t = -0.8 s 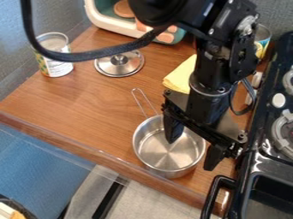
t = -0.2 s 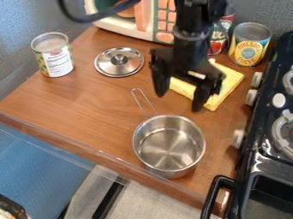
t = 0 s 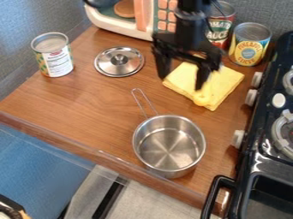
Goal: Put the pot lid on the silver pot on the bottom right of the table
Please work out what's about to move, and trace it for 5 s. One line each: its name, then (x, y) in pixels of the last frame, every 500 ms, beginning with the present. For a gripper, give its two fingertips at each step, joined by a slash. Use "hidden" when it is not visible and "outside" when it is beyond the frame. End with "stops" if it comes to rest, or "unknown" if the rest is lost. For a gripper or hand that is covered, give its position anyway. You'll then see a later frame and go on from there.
silver pot lid: (119, 62) (119, 62) (119, 62) (119, 61) (117, 61) (113, 61) (116, 61) (133, 59) (159, 85) (168, 107) (167, 125)
black robot gripper: (163, 78)/(198, 90) (132, 63)/(163, 70) (114, 58)/(141, 64) (111, 58)/(138, 64) (110, 57)/(130, 63) (110, 57)/(120, 59) (113, 56)/(123, 59) (130, 54)/(140, 57) (156, 81)/(167, 84) (165, 102)/(176, 106) (164, 120)/(175, 125)

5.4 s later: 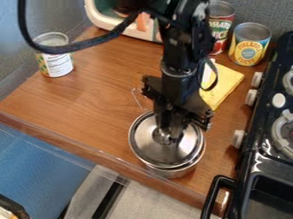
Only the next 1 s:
silver pot lid: (166, 139) (168, 142) (170, 143)
black robot gripper: (163, 134)/(174, 140) (165, 137)/(177, 143) (167, 138)/(179, 144)

